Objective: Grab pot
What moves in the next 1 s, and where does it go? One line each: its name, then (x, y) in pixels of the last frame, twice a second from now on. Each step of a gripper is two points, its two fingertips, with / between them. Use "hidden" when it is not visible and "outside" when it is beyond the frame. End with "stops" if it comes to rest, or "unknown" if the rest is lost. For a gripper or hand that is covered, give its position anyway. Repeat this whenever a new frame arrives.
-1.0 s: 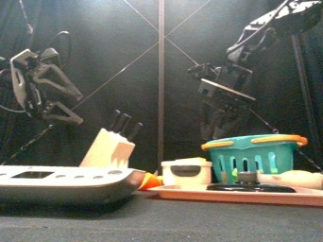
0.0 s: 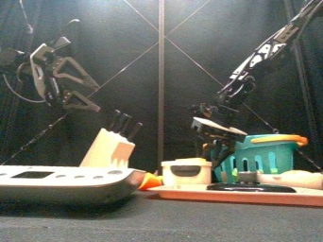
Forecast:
left gripper: (98, 88)/(99, 109) (85, 91)/(87, 112) (80, 94)/(81, 114)

